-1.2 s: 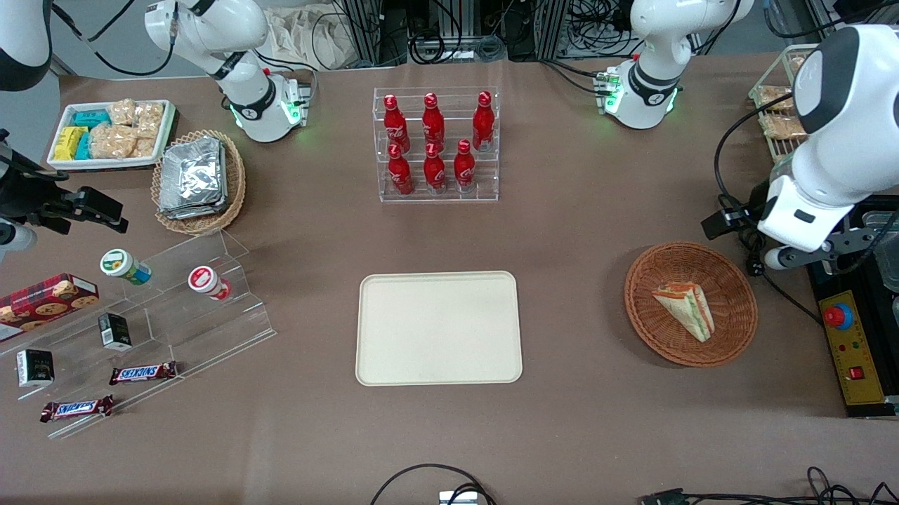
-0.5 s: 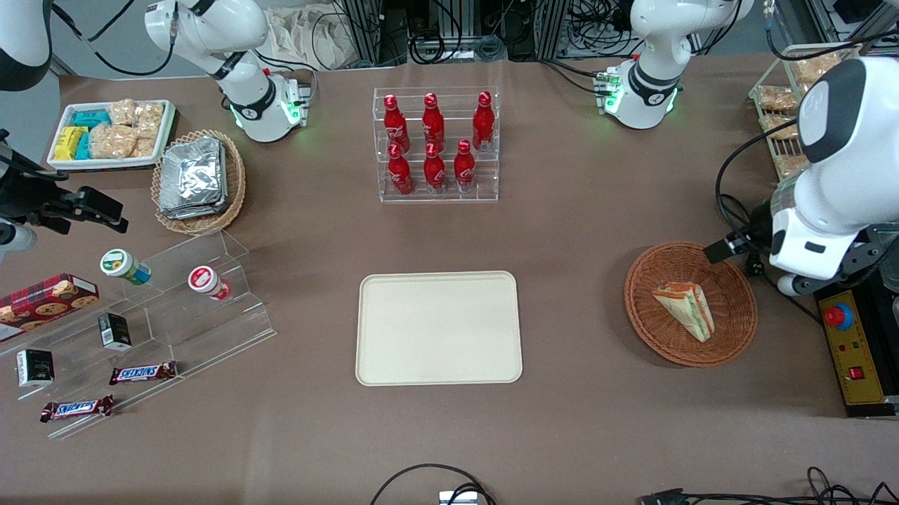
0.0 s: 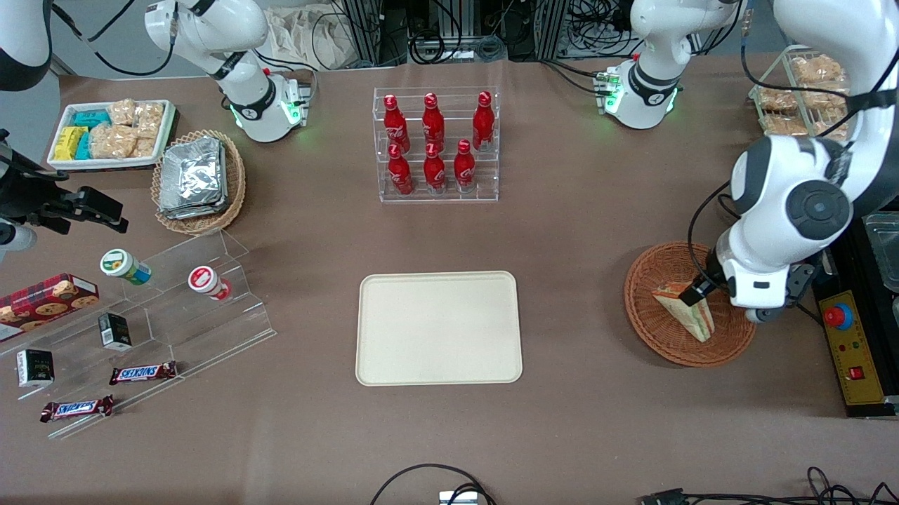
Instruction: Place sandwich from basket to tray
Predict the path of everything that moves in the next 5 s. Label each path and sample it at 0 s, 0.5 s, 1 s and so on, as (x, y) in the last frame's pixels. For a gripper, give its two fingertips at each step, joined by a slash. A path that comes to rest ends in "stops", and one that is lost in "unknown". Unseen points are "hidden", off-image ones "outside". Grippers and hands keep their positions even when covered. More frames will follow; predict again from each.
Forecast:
wrapped triangular sandwich: (685, 309) (685, 309) (685, 309) (694, 302) hidden hidden hidden (486, 332) stops
gripper: (688, 295)/(718, 266) (687, 319)/(713, 291) (680, 314)/(705, 287) (695, 304)/(707, 292) (683, 292)/(689, 288) (552, 294)/(558, 293) (493, 322)/(499, 321) (490, 324)/(496, 324) (493, 314)/(527, 312) (555, 261)/(601, 260) (667, 227)/(718, 227)

